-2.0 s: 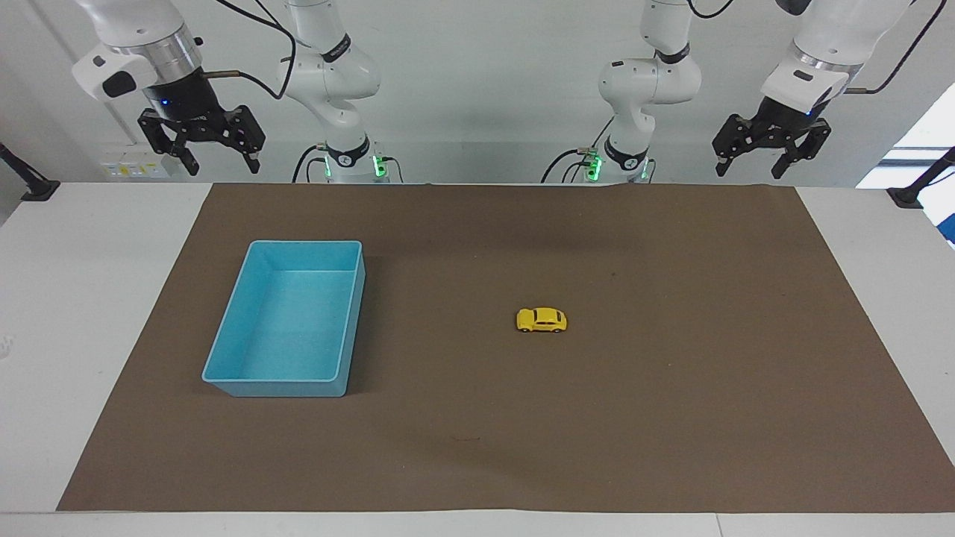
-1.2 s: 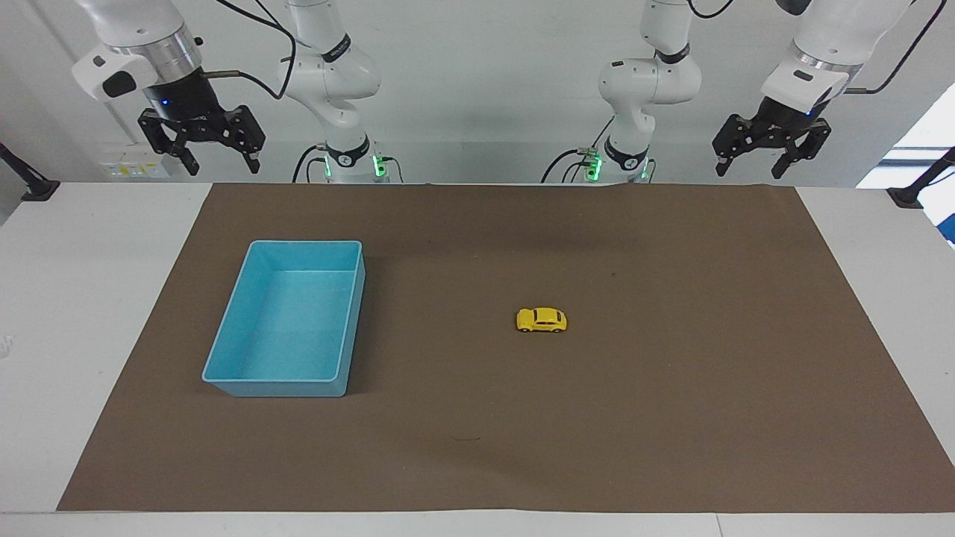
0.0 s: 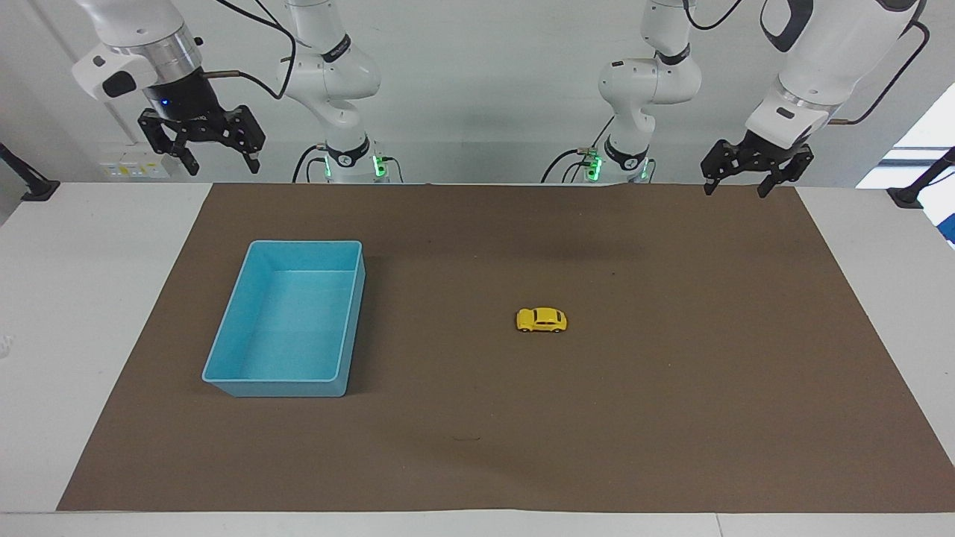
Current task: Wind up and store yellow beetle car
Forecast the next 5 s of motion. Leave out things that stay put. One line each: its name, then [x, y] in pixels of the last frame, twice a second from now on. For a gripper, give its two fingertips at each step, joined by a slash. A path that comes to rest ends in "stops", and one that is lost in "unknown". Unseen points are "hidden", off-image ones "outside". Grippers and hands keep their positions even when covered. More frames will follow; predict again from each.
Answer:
robot's left gripper: [705, 204]/[753, 202] [688, 233]/[725, 219] [678, 250]/[695, 223] [673, 277]/[669, 243] [617, 304]/[607, 267] [583, 323]/[570, 287] [551, 328]/[540, 293] [550, 335]/[537, 300] [550, 335]/[538, 303] [546, 329]/[540, 312] [549, 329]/[543, 313]

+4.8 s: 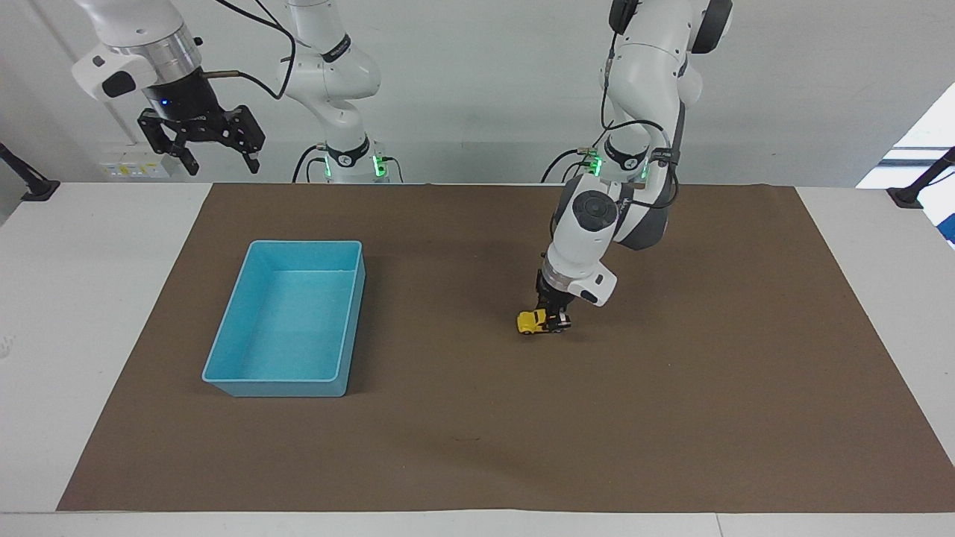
yellow beetle toy car: [540, 321] [551, 321] [572, 324] [588, 325] [596, 326] [599, 327] [589, 328] [496, 337] [387, 348] stops
robot's left gripper: [547, 329]/[541, 312] [557, 330]/[551, 313] [579, 332]/[572, 316] [596, 333]/[589, 317] [606, 335]/[599, 318] [607, 334]/[601, 318] [623, 346]/[609, 312] [624, 345]/[611, 308] [627, 344]/[616, 307] [635, 342]/[629, 305] [659, 323]/[661, 288]
robot's right gripper: [197, 170]/[254, 169] [197, 170]/[254, 169] [197, 170]/[254, 169] [197, 170]/[254, 169] [197, 170]/[254, 169] [197, 170]/[253, 169] [197, 170]/[253, 169] [196, 170]/[252, 169] [196, 170]/[253, 169] [200, 171]/[256, 169] [220, 173]/[277, 165]

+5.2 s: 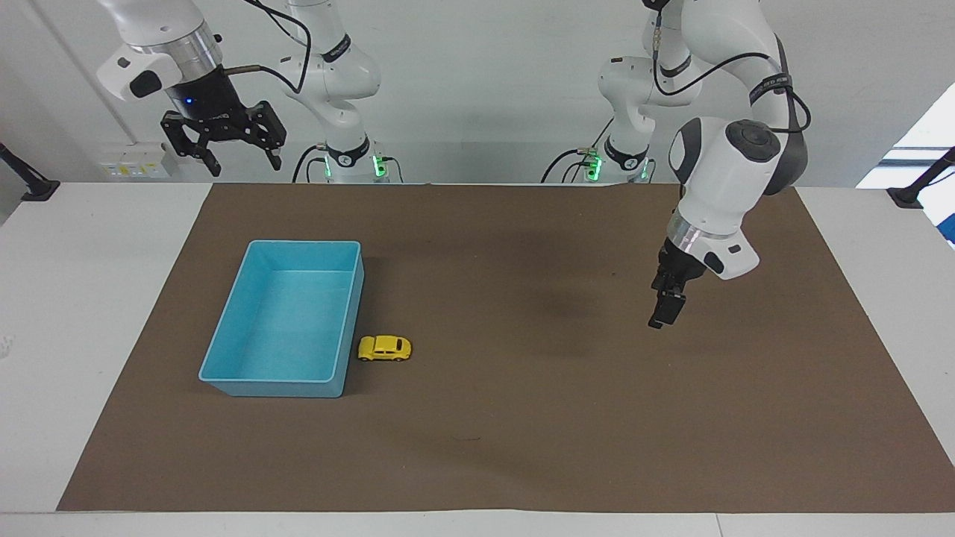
robot's left gripper: [666, 315]/[670, 282] [675, 299]/[689, 270] [685, 272]/[712, 250] [701, 256]/[737, 241] [713, 236]/[757, 232] [729, 207]/[778, 205] [733, 184]/[785, 183] [728, 182]/[780, 182] [722, 181]/[773, 183] stops
robot's right gripper: [220, 177]/[277, 165] [230, 188]/[284, 166] [258, 208]/[300, 175] [288, 241]/[316, 203] [308, 276]/[327, 236] [323, 302]/[337, 261] [341, 327]/[352, 286] [354, 346]/[364, 306] [370, 362]/[378, 323] [373, 370]/[381, 331] [385, 368]/[390, 330]

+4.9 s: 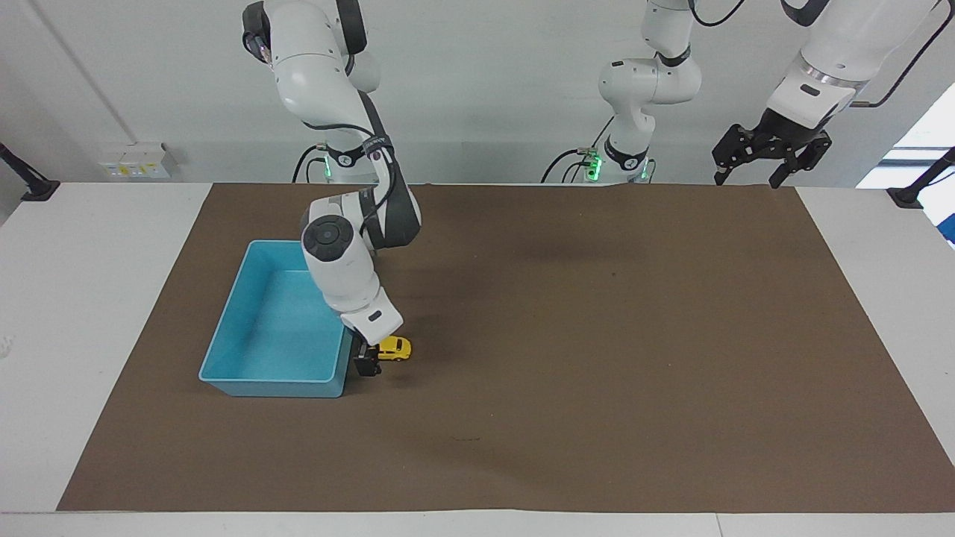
yellow beetle toy car: [385, 348] [385, 348] [385, 350] [388, 350] [398, 344] [400, 332] [347, 297] [314, 291] [295, 288] [294, 294] [296, 306]
robot's right gripper: [385, 368]/[390, 329] [385, 367]/[390, 333] [387, 361]/[390, 340] [391, 359]/[394, 341] [393, 355]/[396, 337] [397, 337]/[400, 318] [343, 308]/[350, 288] [301, 303]/[307, 283] [299, 296]/[304, 278] [288, 303]/[293, 285] [296, 317]/[300, 300]

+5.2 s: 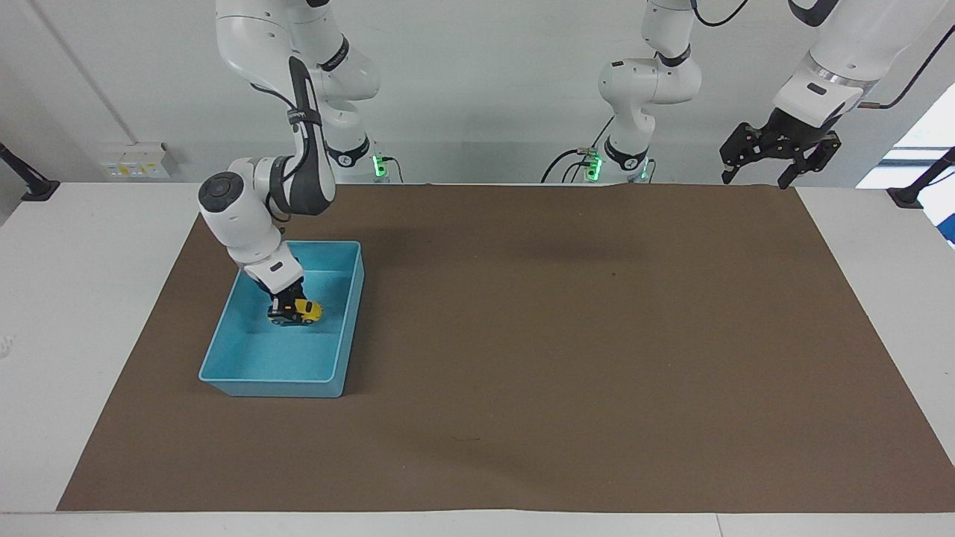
robot's right gripper: [297, 319]/[301, 303] [300, 324]/[304, 308] [299, 328]/[305, 304] [299, 332]/[306, 299] [291, 333]/[299, 298] [284, 331]/[293, 294] [271, 322]/[286, 284] [249, 304]/[279, 268] [226, 293]/[270, 262] [210, 269]/[264, 246] [213, 252]/[269, 235]

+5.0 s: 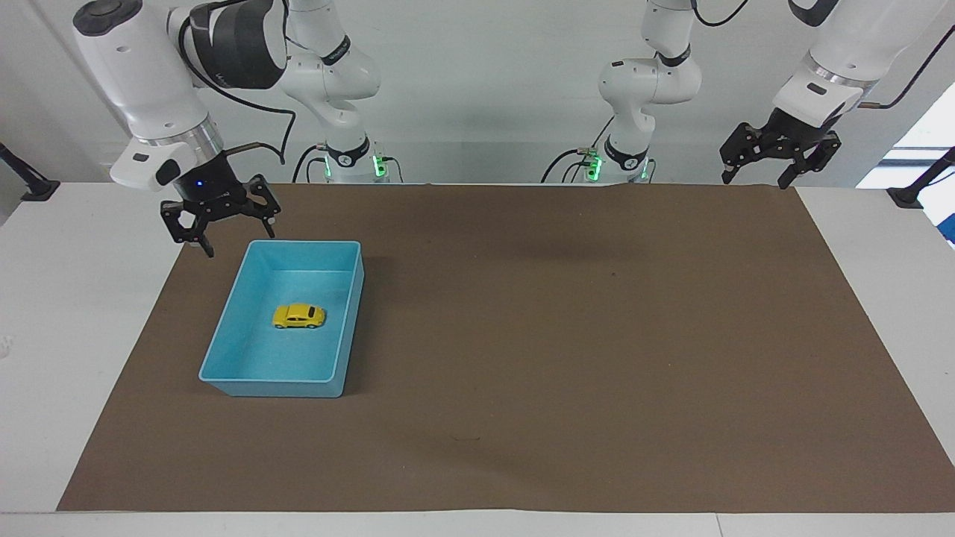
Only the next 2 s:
robot's right gripper: [214, 252]/[270, 235] [203, 229]/[259, 220] [200, 207]/[253, 206] [201, 199]/[254, 199] [200, 198]/[253, 198]

